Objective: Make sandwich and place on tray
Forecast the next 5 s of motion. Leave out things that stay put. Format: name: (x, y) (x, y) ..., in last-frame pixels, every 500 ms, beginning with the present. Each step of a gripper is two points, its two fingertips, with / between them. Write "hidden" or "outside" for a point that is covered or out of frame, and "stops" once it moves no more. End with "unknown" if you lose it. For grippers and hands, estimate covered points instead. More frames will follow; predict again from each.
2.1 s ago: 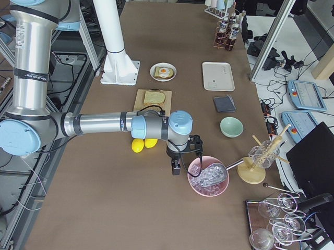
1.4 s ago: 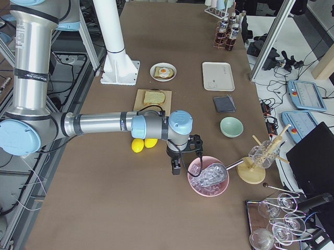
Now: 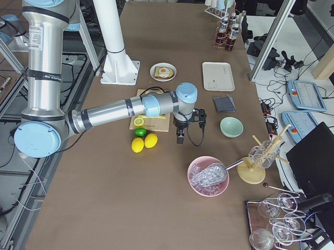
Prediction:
plain bread slice: (154, 97) (154, 97) (154, 97) (154, 97) (154, 97) (154, 97) (154, 97) (154, 97) (157, 92) (161, 85) (164, 78)
robot's right gripper: (179, 127)/(179, 142) (177, 109)/(176, 123) (169, 96)/(167, 108) (164, 92)/(161, 103) (162, 93)/(159, 104) (160, 97)/(157, 106) (158, 99)/(156, 107) (157, 102)/(156, 106) (157, 101)/(157, 102) (161, 92)/(161, 93) (164, 80)/(164, 81)

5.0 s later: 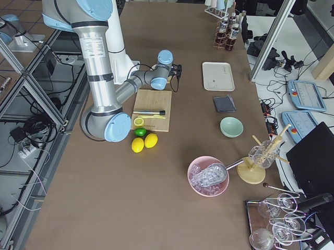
plain bread slice: (164, 79) (164, 75) (163, 72) (163, 71) stops
robot's left gripper: outside outside outside outside outside outside outside outside (178, 7)/(179, 10) (178, 20)/(179, 23) (172, 34)/(172, 37)
robot's right gripper: (164, 81)/(164, 82) (163, 74)/(163, 75) (163, 73)/(163, 74) (164, 73)/(164, 74) (165, 72)/(165, 73) (165, 72)/(165, 73) (166, 69)/(166, 75) (170, 70)/(168, 81) (176, 79)/(174, 90) (178, 97)/(177, 110) (176, 119)/(177, 133)

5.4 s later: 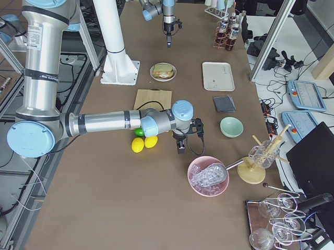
plain bread slice: (163, 69) (163, 69) (163, 69) (163, 69) (165, 69) (168, 68) (171, 67) (185, 65) (200, 67) (214, 69) (219, 71)
round white plate: (163, 72) (163, 72) (163, 72) (163, 72) (165, 72) (168, 71) (171, 70) (185, 69) (200, 70) (213, 72) (218, 73)
bread slice with fried egg: (163, 72) (163, 72) (163, 72) (163, 72) (165, 72) (168, 71) (171, 71) (186, 69) (201, 70) (214, 73) (219, 74)
robot's left gripper: (169, 45)/(169, 49) (167, 56)/(166, 59) (166, 62)/(165, 65) (164, 64)/(163, 66) (163, 65)/(163, 67) (163, 66)/(163, 66) (167, 64)/(167, 65) (182, 61)/(182, 61) (202, 64)/(202, 64) (212, 66)/(212, 67) (214, 67)/(214, 67)
robot's right gripper: (177, 135)/(179, 150) (178, 141)/(181, 158) (177, 143)/(180, 159) (176, 143)/(179, 159) (176, 143)/(179, 160) (176, 143)/(179, 159) (178, 140)/(181, 156) stops

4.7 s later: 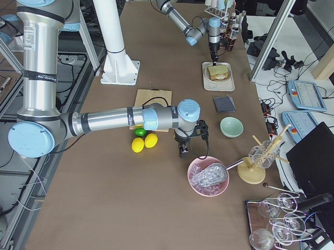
robot's left gripper: (213, 67)/(213, 67) (215, 67)/(215, 68) (212, 59)/(215, 63) (202, 35)/(203, 41) (198, 10)/(196, 16) outside outside outside outside stops
robot's right gripper: (177, 139)/(181, 155) (176, 139)/(179, 155) (178, 137)/(182, 153) (184, 135)/(188, 151) (188, 140)/(191, 157) (184, 153)/(188, 171) (182, 156)/(185, 174) (181, 156)/(184, 174) (175, 159)/(178, 177) stops

